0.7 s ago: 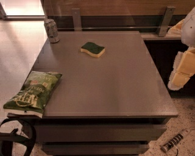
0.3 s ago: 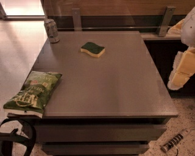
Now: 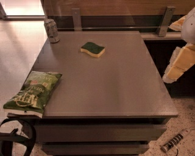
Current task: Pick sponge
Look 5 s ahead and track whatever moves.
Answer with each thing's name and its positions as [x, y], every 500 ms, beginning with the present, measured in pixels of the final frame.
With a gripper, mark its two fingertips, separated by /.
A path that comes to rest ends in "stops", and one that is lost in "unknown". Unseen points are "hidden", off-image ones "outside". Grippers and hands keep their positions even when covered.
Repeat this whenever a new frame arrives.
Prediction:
robot gripper: [166, 80]/[170, 27] [151, 69]/[165, 24] [136, 56]/[156, 18] [126, 48]/[148, 14] [119, 50]/[140, 19] [110, 54]/[131, 27] [102, 56]/[123, 32] [95, 58]/[117, 36] [91, 59]/[112, 40] [90, 58]/[105, 45] [91, 56]/[101, 48]

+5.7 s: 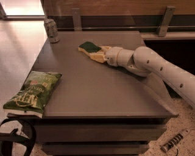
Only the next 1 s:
green and yellow sponge: [90, 49] [94, 44] [97, 39]
robot gripper: [90, 55]/[100, 48] [95, 51]/[104, 43] [99, 46]/[109, 37]

